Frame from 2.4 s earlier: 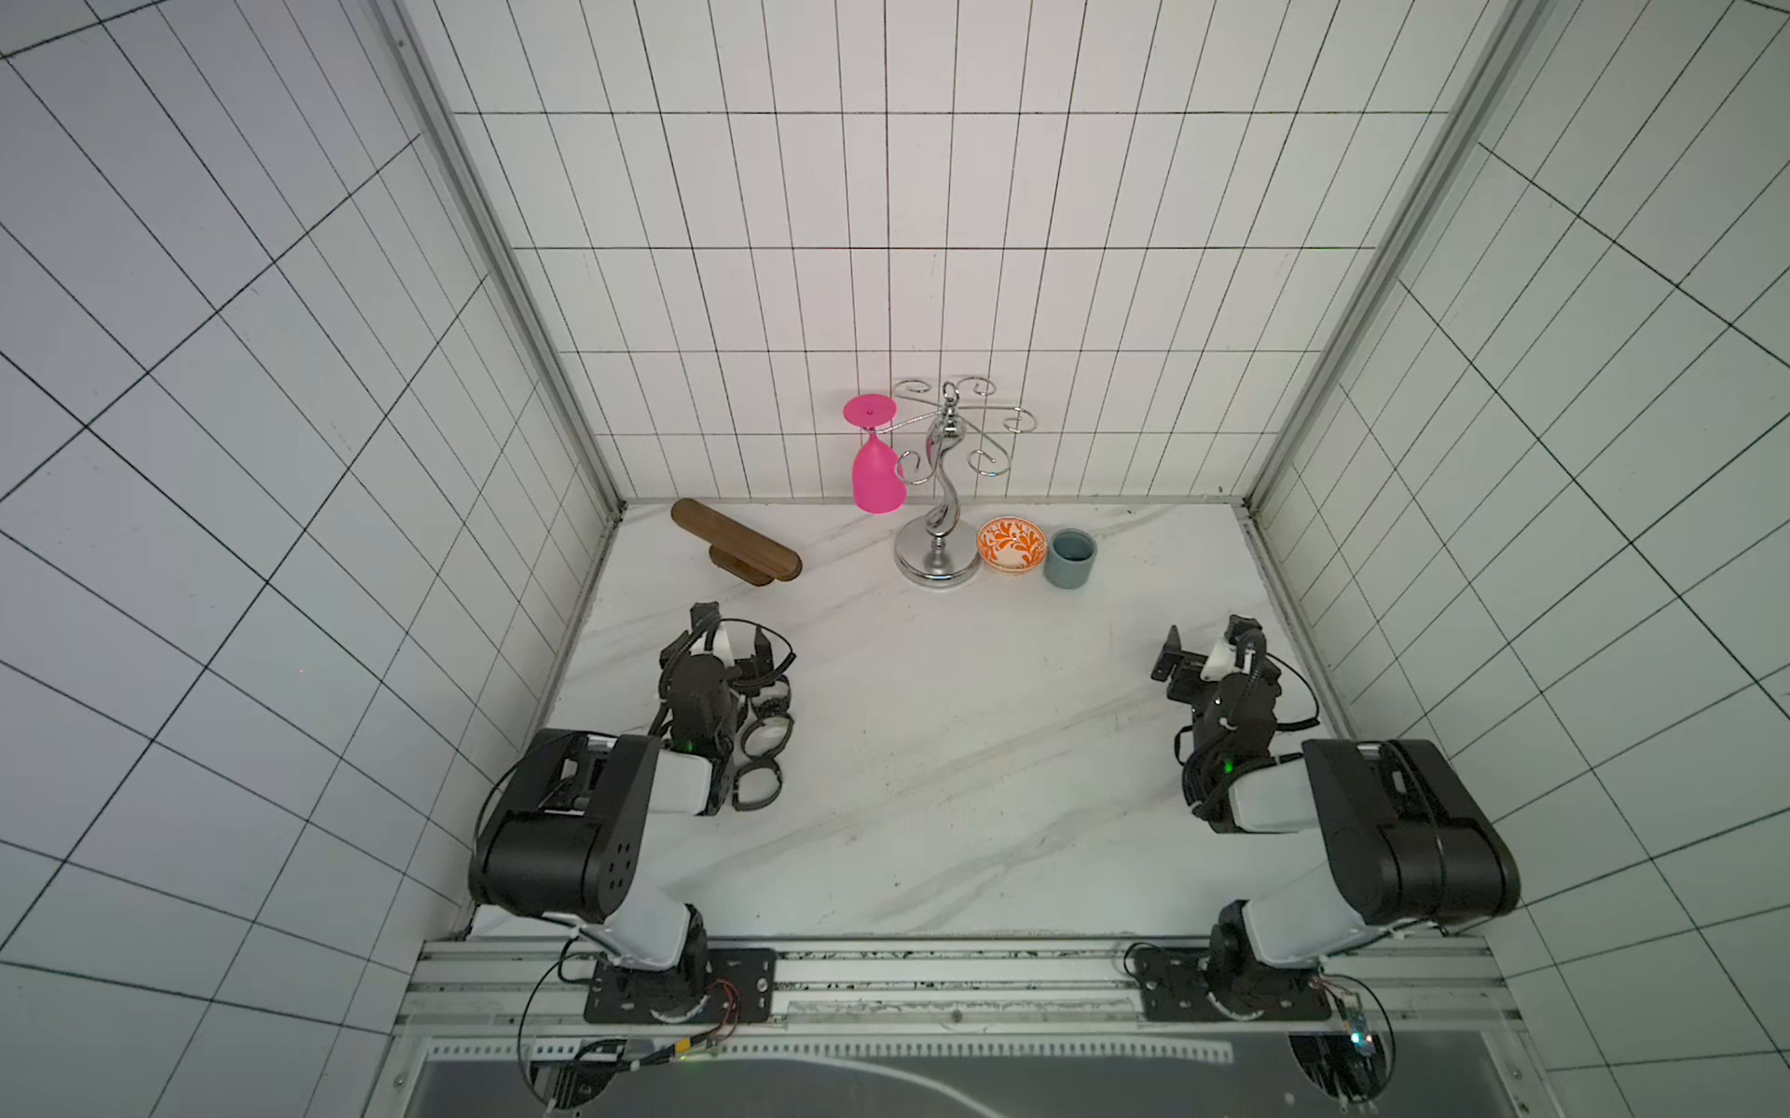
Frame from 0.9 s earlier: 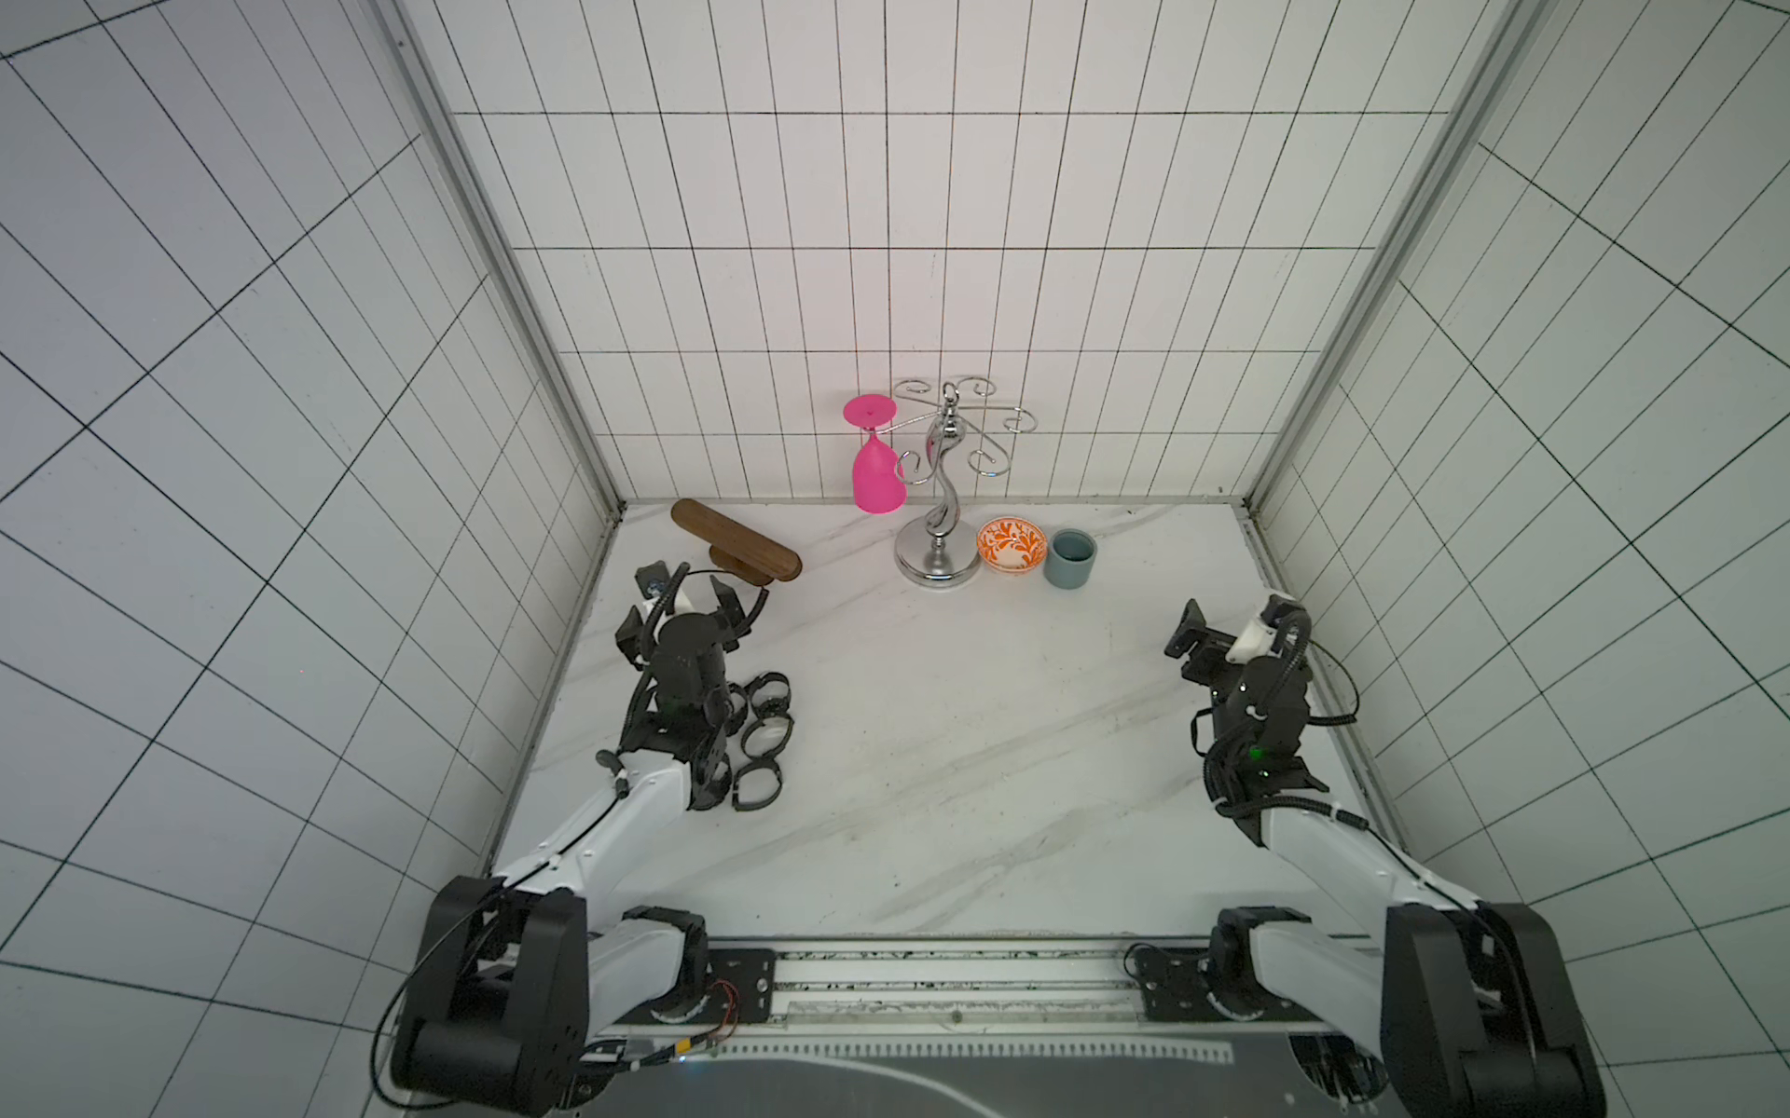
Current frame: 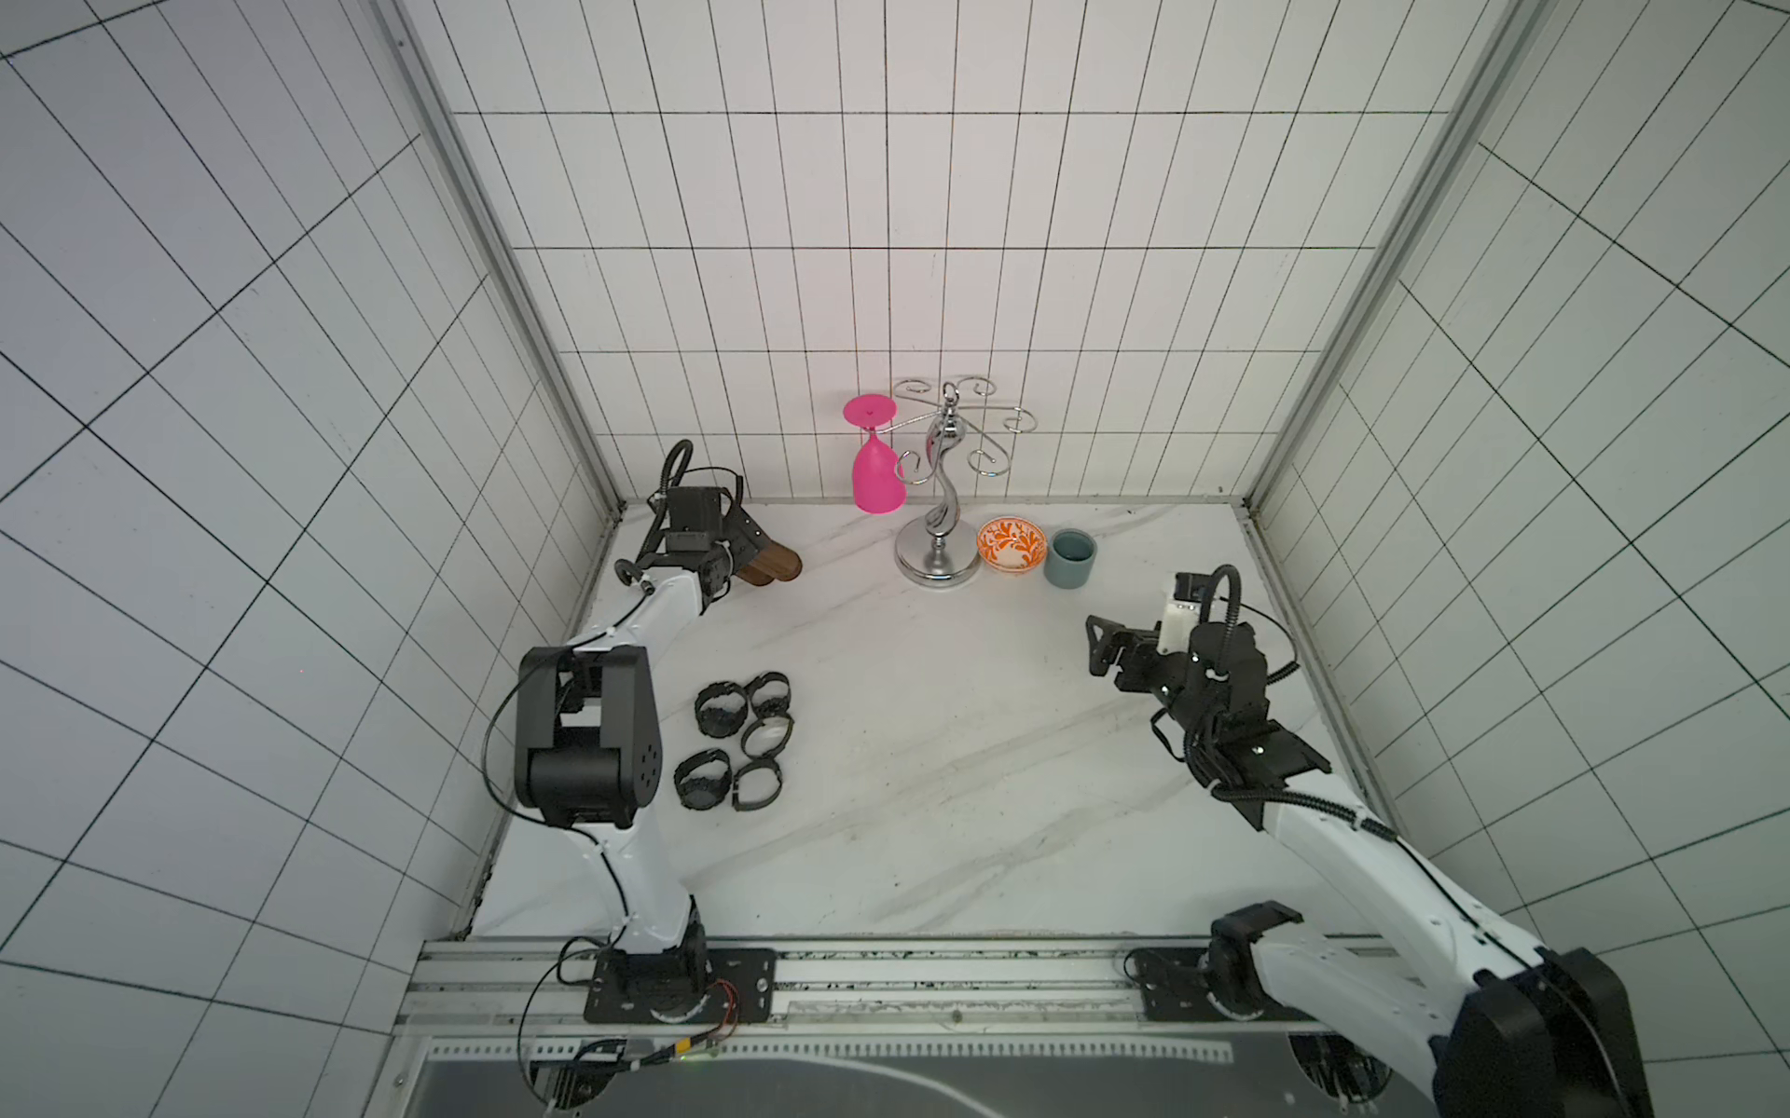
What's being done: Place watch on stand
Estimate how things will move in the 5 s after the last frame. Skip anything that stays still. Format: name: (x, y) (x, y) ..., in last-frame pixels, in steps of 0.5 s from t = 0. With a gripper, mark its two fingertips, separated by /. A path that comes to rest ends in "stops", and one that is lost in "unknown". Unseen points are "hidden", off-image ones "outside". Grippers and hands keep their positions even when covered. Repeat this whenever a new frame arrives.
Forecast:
wooden watch stand: (736, 542) (738, 542) (748, 559) (805, 593) (879, 649) (924, 686) (945, 695) (954, 699) stops
robot's left gripper: (708, 570)/(753, 530) (755, 571)/(793, 538) (764, 585)/(786, 566) (809, 636)/(837, 619) (871, 712)/(903, 700) (914, 740)/(946, 731) (940, 744)/(978, 735) (870, 708)/(916, 689) (778, 694)/(821, 669) (814, 676)/(857, 656) (880, 684)/(924, 673)
robot's right gripper: (1092, 620)/(1156, 626) (1011, 664)/(1074, 643) (1005, 671)/(1069, 647) (1030, 667)/(1100, 653) (1050, 670)/(1123, 665) (1062, 670)/(1136, 669) (1064, 672)/(1138, 672) (1014, 715)/(1083, 698) (942, 750)/(1006, 716) (960, 753)/(1023, 722) (999, 703)/(1066, 684)

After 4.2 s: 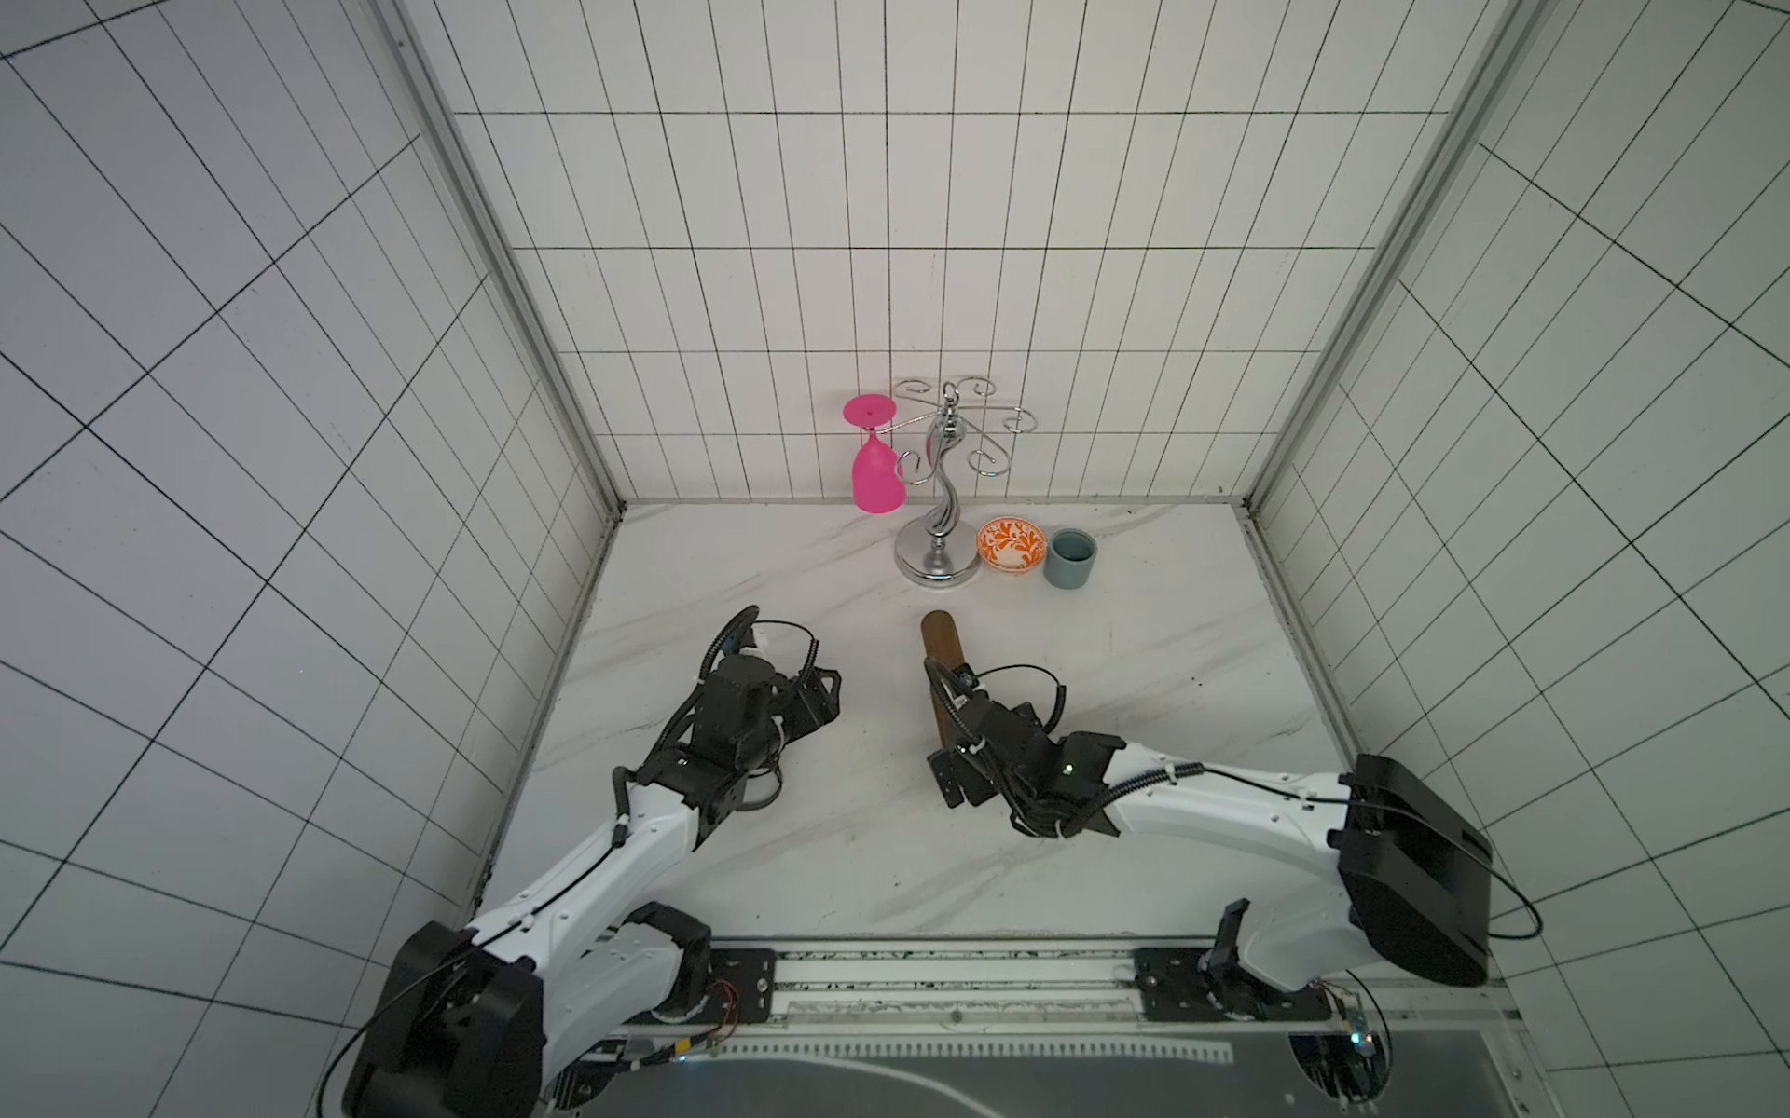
wooden watch stand: (954, 699) (959, 695) (964, 691) (971, 688) (982, 682) (990, 671) stops
robot's left gripper: (793, 699)/(837, 677) (845, 671)/(889, 655) (882, 672)/(929, 662) (884, 641)/(936, 632) (902, 649)/(944, 642) (903, 660)/(944, 654) (907, 663)/(946, 657) (845, 671)/(891, 663) (742, 711)/(784, 697) (769, 733)/(801, 726) (790, 723)/(805, 722)
robot's right gripper: (938, 758)/(1000, 724) (978, 728)/(1045, 703) (977, 715)/(1043, 685) (985, 738)/(1049, 709) (1022, 719)/(1091, 701) (1047, 702)/(1116, 693) (1052, 693)/(1121, 686) (1021, 686)/(1090, 673) (1002, 721)/(1069, 701) stops

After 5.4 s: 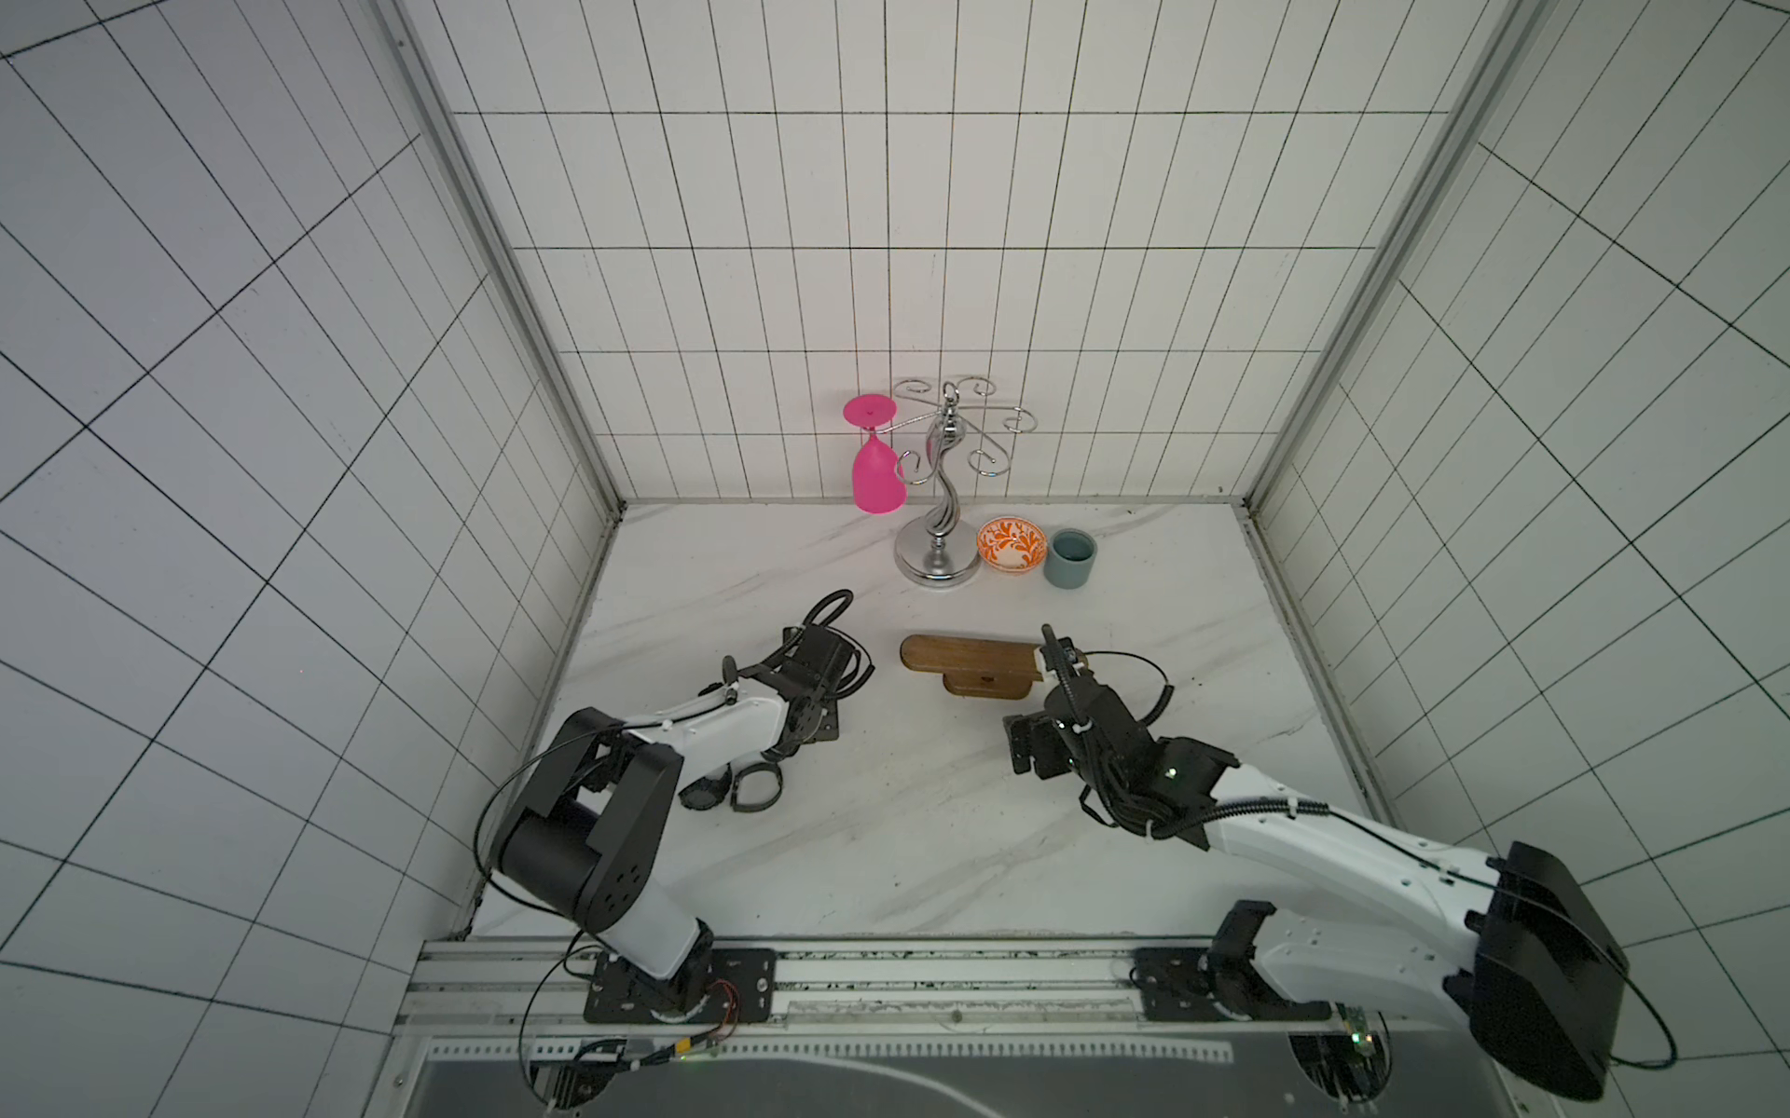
black wristwatch: (780, 738) (873, 718) (968, 707) (980, 725) (992, 743) (1003, 757) (1009, 755) (1009, 742) (1008, 726) (1007, 712) (1006, 709)
robot's left gripper: (800, 722)/(801, 722) (882, 686)/(883, 687) (986, 706)/(987, 707) (1004, 738)/(1004, 740) (1009, 766)/(1010, 767) (1007, 776)/(1007, 778) (1013, 789)/(1013, 791) (973, 741)/(987, 798) (950, 717)/(974, 761) (964, 710)/(997, 735) (974, 712)/(1001, 728)
robot's right gripper: (1007, 722)/(1072, 705) (1034, 693)/(1101, 687) (1040, 684)/(1097, 674) (987, 732)/(1020, 695) (972, 744)/(991, 707) (984, 756)/(992, 729) (982, 739)/(983, 737) (1000, 724)/(1001, 722) (1010, 698)/(1011, 697) stops

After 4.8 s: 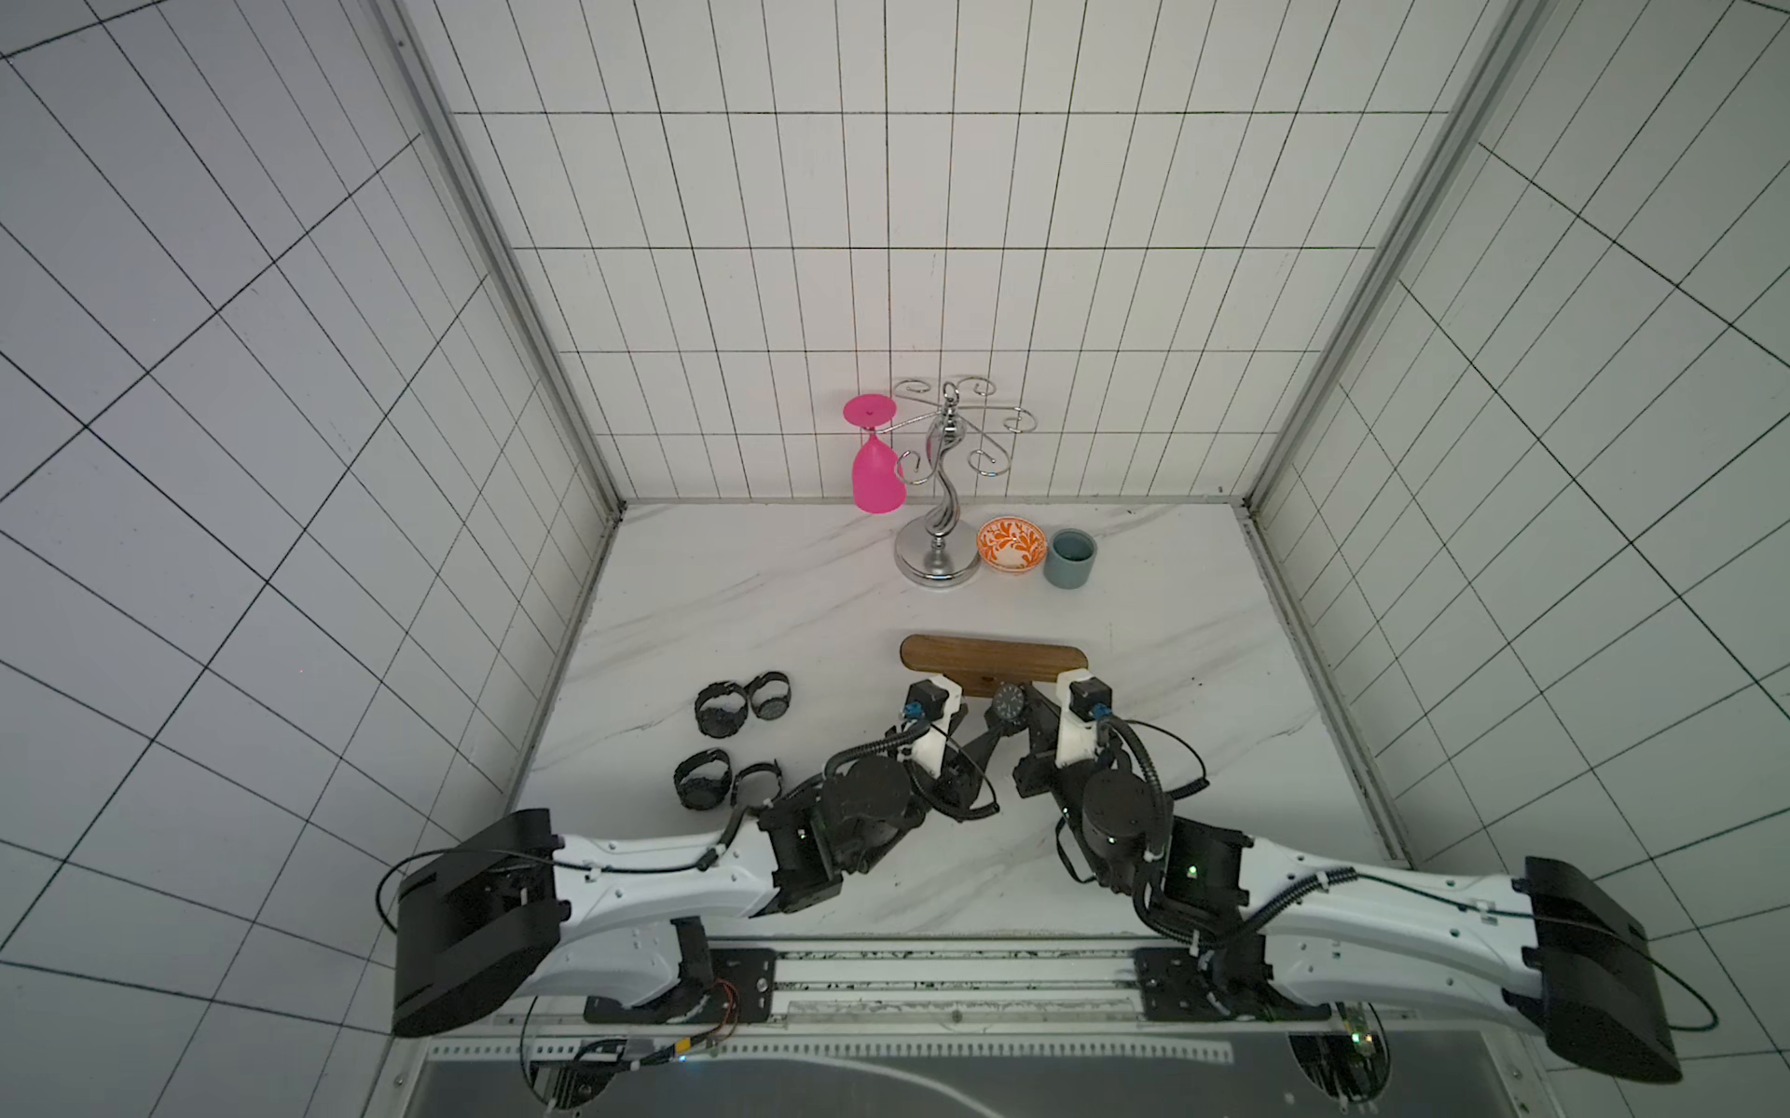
black wristwatch: (1007, 710) (1004, 707) (984, 696) (987, 718) (989, 740) (991, 751) (992, 755) (993, 759) (1022, 735) (1059, 704) (1099, 671)
robot's left gripper: (967, 710)/(998, 729) (982, 712)/(991, 717) (968, 696)/(970, 697) (970, 716)/(971, 717) (978, 736)/(979, 737) (980, 742)/(981, 743) (982, 749)/(983, 750) (984, 751)/(985, 752) (984, 751)/(985, 752) (972, 730)/(984, 747) (883, 645)/(916, 657)
robot's right gripper: (1027, 694)/(1029, 694) (1023, 695)/(1025, 694) (999, 699)/(1016, 694) (994, 735)/(1032, 704) (969, 772)/(1009, 733) (974, 767)/(1003, 739) (978, 763)/(1013, 730) (975, 770)/(1001, 743) (976, 769)/(999, 745) (997, 744)/(1022, 724) (1080, 666)/(1108, 663)

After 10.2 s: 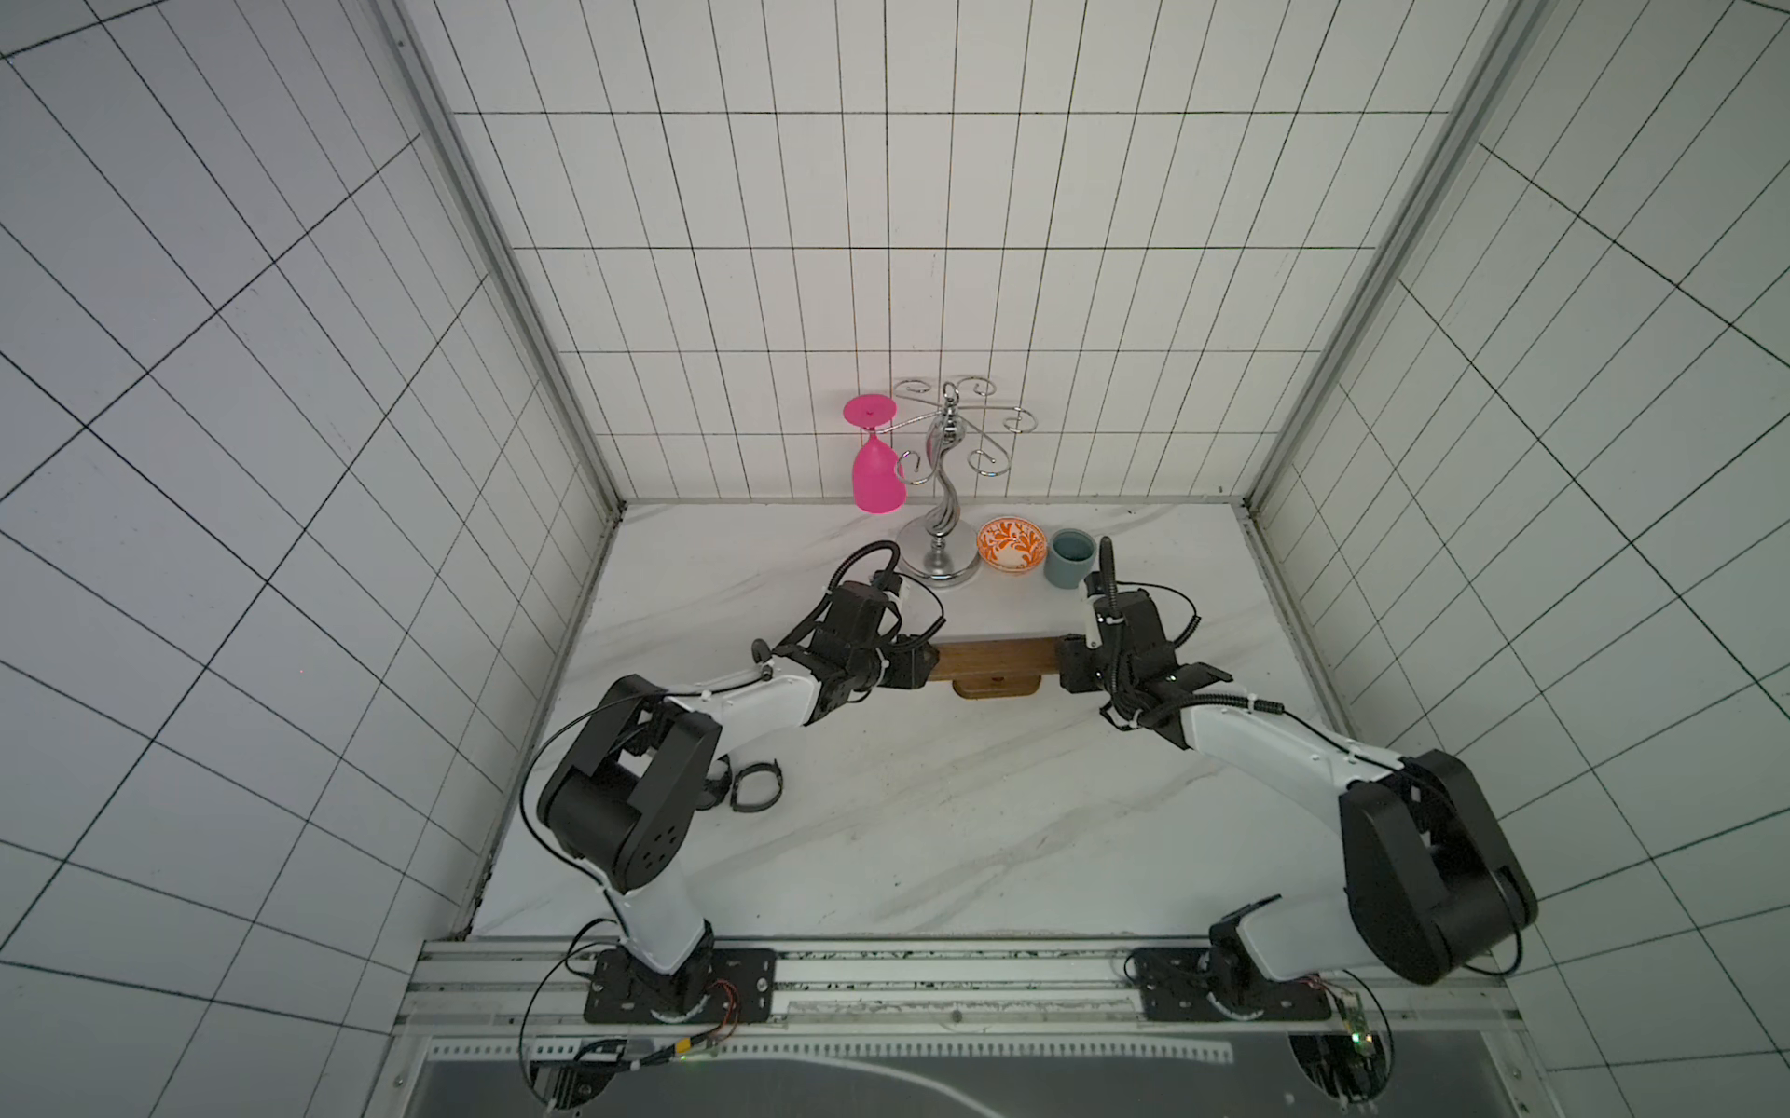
black wristwatch: (1071, 654) (1060, 657) (1033, 657) stops
robot's left gripper: (910, 656)/(938, 658) (923, 655)/(946, 657) (924, 654)/(947, 657) (911, 652)/(944, 655) (828, 681)/(871, 681) (744, 705)/(787, 692) (752, 715)/(792, 699) (767, 697)/(804, 680) (777, 671)/(807, 660) (777, 674)/(793, 668) (789, 668)/(790, 668)
robot's right gripper: (1057, 649)/(1094, 646) (1047, 654)/(1078, 649) (1017, 653)/(1043, 646) (1011, 654)/(1058, 641) (1039, 635)/(1091, 625) (1035, 681)/(1081, 671) (1032, 693)/(1076, 681) (1031, 694)/(1075, 682) (1025, 700)/(1069, 688) (1022, 705)/(1065, 692) (1013, 713)/(1057, 699)

